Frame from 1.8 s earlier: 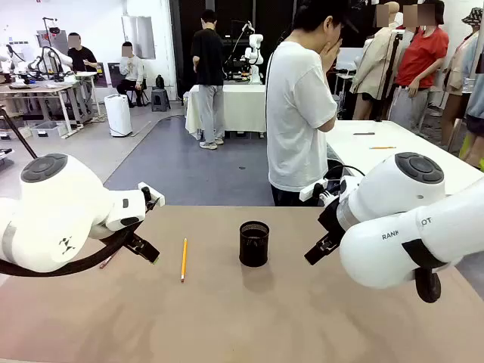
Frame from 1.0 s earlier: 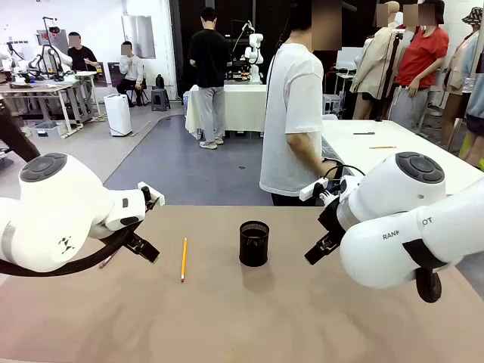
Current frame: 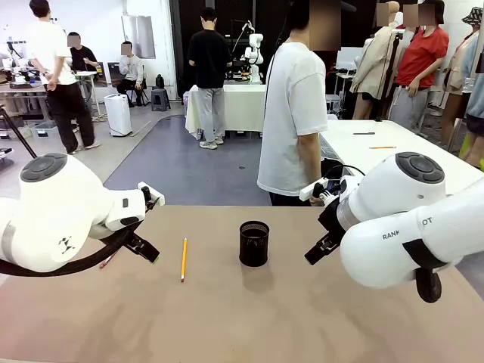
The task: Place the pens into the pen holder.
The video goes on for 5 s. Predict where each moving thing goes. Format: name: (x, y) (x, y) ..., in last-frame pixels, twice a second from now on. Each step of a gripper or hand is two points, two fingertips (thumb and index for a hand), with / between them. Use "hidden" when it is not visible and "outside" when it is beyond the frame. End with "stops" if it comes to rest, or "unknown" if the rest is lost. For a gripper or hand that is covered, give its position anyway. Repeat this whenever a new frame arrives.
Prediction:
hand on the left: (324, 200)/(320, 206) (323, 198)/(319, 204) (324, 197)/(320, 203) (326, 195)/(321, 201) (327, 196)/(322, 202) (327, 197)/(323, 203) (328, 197)/(324, 203) (328, 197)/(324, 203) (328, 195)/(324, 201) (326, 194)/(322, 200) (331, 179)/(328, 186)
robot's left gripper: (154, 260)/(131, 244) (163, 264)/(140, 250) (150, 232)/(132, 223) (127, 209)/(114, 197) (123, 213)/(111, 201) (121, 198)/(109, 187) (117, 177)/(105, 167) stops
robot's right gripper: (333, 242)/(308, 261) (318, 245)/(294, 263) (330, 228)/(312, 245) (349, 198)/(338, 212) (352, 176)/(344, 187) (360, 157)/(352, 170) (355, 158)/(349, 172) stops

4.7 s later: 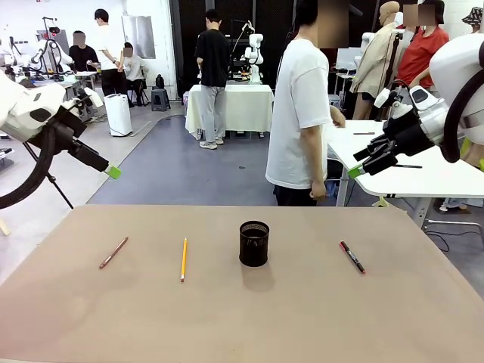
brown pen: (364, 134) hidden hidden hidden hidden hidden hidden (355, 125) hidden hidden hidden
hand on the left: (325, 193)/(321, 200) (335, 170)/(333, 176) (344, 148)/(346, 153) (351, 134)/(355, 138) (354, 132)/(359, 136) (356, 131)/(362, 135) (359, 133)/(364, 136) (359, 129)/(363, 133) (368, 135)/(372, 139) (380, 144)/(384, 148) (396, 161)/(401, 166)
hand on the right: (340, 125)/(344, 127) (342, 122)/(346, 125) (345, 120)/(349, 124) (347, 119)/(351, 123) (348, 121)/(352, 125) (351, 124)/(355, 128) (357, 125)/(361, 130) (354, 120)/(358, 123) outside outside outside
robot's right gripper: (356, 159)/(350, 173) (351, 165)/(338, 169) (355, 183)/(332, 182) (360, 214)/(336, 214) (361, 219)/(337, 219) (361, 219)/(337, 221) (360, 228)/(333, 231) (357, 240)/(330, 244) (361, 247)/(334, 251) (364, 248)/(338, 252) (360, 253)/(345, 255)

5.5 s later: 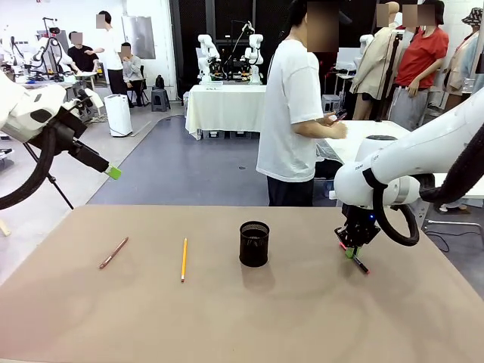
black marker with red ends: (354, 258) (351, 236) (347, 214) (344, 192) (343, 192) (367, 159) (383, 147) stops
brown pen: (335, 116) (328, 121) (321, 127) (314, 132) (282, 147) (251, 150) (247, 222) (252, 242) stops
yellow pencil: hidden hidden hidden hidden hidden (298, 159) (313, 163) (306, 163) (287, 165) (246, 196) (246, 229)
black pen: (337, 120) (330, 125) (322, 129) (315, 134) (284, 149) (299, 159) (315, 163) (309, 163) (294, 166) (308, 169) (310, 167)
hand on the left: (340, 123)/(346, 127) (332, 125)/(337, 129) (325, 127)/(328, 131) (317, 129)/(320, 132) (283, 139)/(286, 143) (245, 139)/(250, 144) (240, 209)/(247, 210) (241, 191)/(254, 185) (270, 165)/(274, 168) (235, 185)/(238, 185) (228, 204)/(239, 204)
hand on the right: (334, 113)/(337, 118) (327, 117)/(330, 123) (320, 121)/(324, 128) (314, 125)/(317, 132) (284, 144)/(283, 151) (295, 155)/(292, 160) (312, 158)/(309, 165) (306, 158)/(301, 164) (289, 161)/(284, 169) (304, 166)/(299, 174) (306, 163)/(305, 174)
robot's right gripper: (354, 255)/(350, 255) (340, 244)/(337, 244) (329, 212)/(328, 213) (341, 188)/(341, 190) (341, 189)/(340, 190) (361, 156)/(363, 158) (382, 142)/(382, 144) stops

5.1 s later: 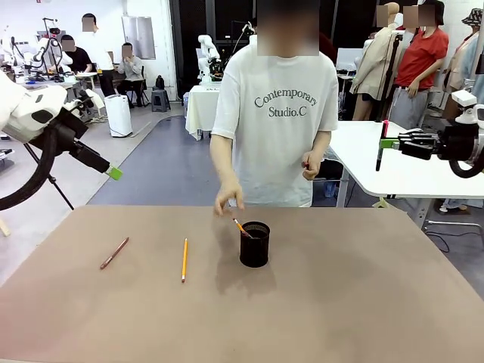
black marker with red ends: (381, 145) (381, 145) (381, 145) (381, 145) (382, 145) (383, 145) (375, 148) (349, 158) (317, 170) (301, 176) (301, 178)
black pen: (309, 166) (288, 169) (265, 188) (246, 229) (250, 237) stops
hand on the left: (229, 208)/(241, 208) (283, 163)/(287, 168) (254, 177)/(259, 178) (245, 207)/(251, 206) (252, 193)/(255, 197) (235, 203)/(232, 208) (238, 202)/(235, 206) outside outside outside outside
hand on the right: (305, 163)/(305, 173) (297, 164)/(297, 176) (321, 180)/(331, 193) (321, 199)/(325, 206) (321, 200)/(325, 206) (319, 200)/(322, 206) (317, 200)/(317, 206) outside outside outside outside
robot's right gripper: (381, 140)/(381, 142) (381, 140)/(381, 142) (381, 140)/(381, 142) (381, 140)/(381, 142) (381, 140)/(381, 142) (381, 140)/(381, 142) (379, 142)/(379, 143) (348, 151)/(348, 152) (315, 164)/(315, 166) (298, 172)/(297, 173) (299, 172)/(299, 173)

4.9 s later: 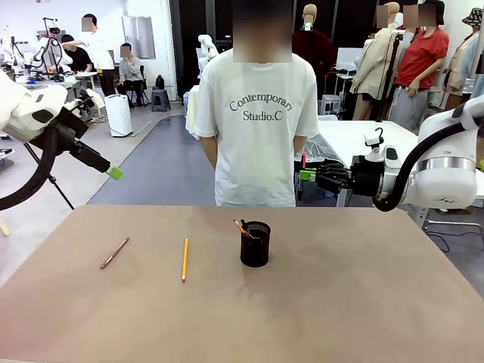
black marker with red ends: (302, 176) (292, 190) (278, 202) (269, 204) (264, 211) (262, 226) (254, 244) stops
robot's right gripper: (300, 171)/(299, 173) (289, 189)/(289, 190) (275, 196)/(275, 198) (262, 200)/(262, 202) (261, 201)/(261, 203) (262, 200)/(262, 206) (265, 195)/(266, 210) (267, 183)/(270, 198) (274, 174)/(279, 188) (300, 153)/(306, 169) (346, 149)/(350, 164)

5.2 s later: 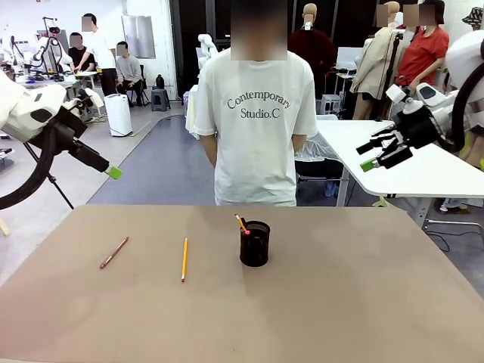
robot's left gripper: (118, 175)/(105, 165) (118, 175)/(105, 165) (118, 175)/(105, 165) (118, 175)/(105, 165) (118, 175)/(105, 165) (118, 175)/(105, 165) (123, 177)/(98, 172) (135, 210)/(109, 205) (136, 212)/(110, 207) (144, 227)/(110, 227) (173, 236)/(140, 238)
robot's right gripper: (358, 153)/(361, 167) (352, 171)/(357, 187) stops

